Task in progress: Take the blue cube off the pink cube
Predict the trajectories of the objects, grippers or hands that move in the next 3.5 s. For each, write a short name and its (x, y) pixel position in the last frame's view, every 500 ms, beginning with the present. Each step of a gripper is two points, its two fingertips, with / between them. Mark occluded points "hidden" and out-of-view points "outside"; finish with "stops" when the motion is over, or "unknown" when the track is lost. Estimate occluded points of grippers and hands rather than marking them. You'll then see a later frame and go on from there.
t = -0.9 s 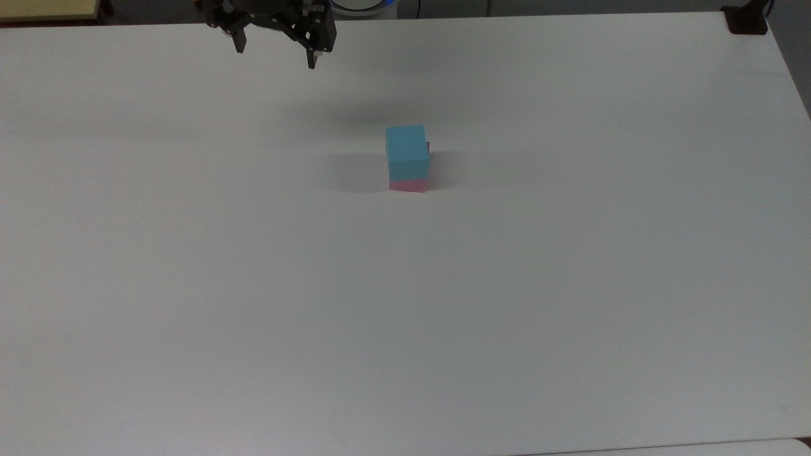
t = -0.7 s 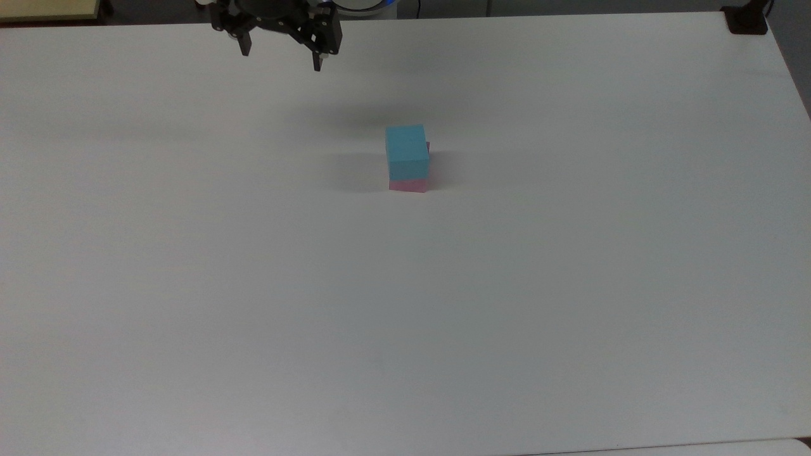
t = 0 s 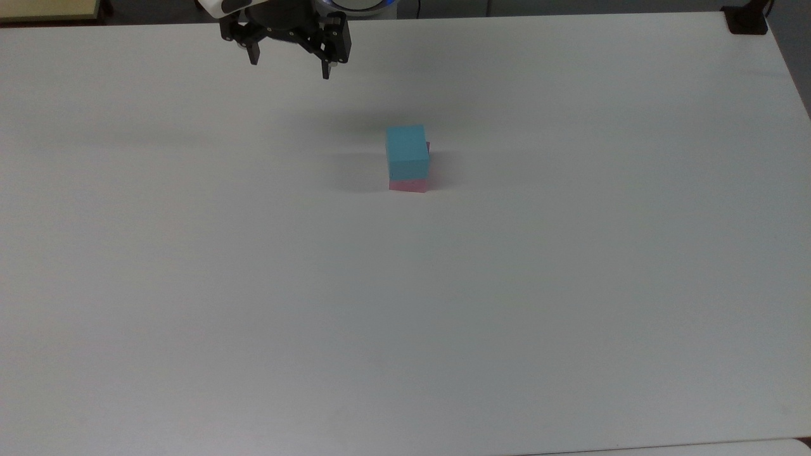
blue cube: (407, 152) (407, 152) (407, 152) (409, 151) (369, 115) (291, 81) (251, 111) (255, 118)
gripper: (258, 59)/(323, 72) (335, 125)/(398, 130) (371, 151)/(431, 153) (384, 152)/(434, 151) (370, 121)/(405, 118) (263, 76)/(297, 74) (236, 112)/(266, 111) (227, 108)/(273, 107)

